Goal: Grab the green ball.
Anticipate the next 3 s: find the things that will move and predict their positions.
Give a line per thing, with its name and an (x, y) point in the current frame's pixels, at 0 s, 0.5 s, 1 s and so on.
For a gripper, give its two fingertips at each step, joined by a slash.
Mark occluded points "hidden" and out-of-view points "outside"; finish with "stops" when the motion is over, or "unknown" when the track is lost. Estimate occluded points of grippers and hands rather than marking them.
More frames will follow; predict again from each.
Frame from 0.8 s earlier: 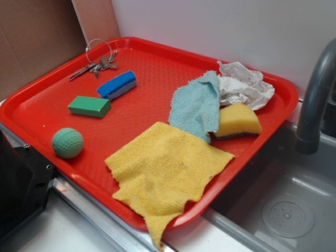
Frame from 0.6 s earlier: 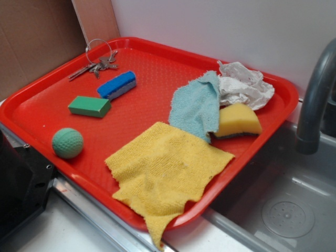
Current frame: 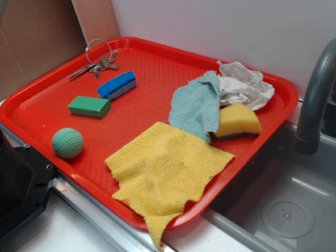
green dimpled ball: (68, 143) (68, 143) (68, 143) (69, 143) (64, 139) (36, 93) (0, 23)
robot's right gripper: outside (31, 93)/(51, 113) (61, 112)/(76, 133) (63, 136)/(74, 159) (77, 138)/(84, 154) (48, 95)/(55, 104) outside/(8, 30)

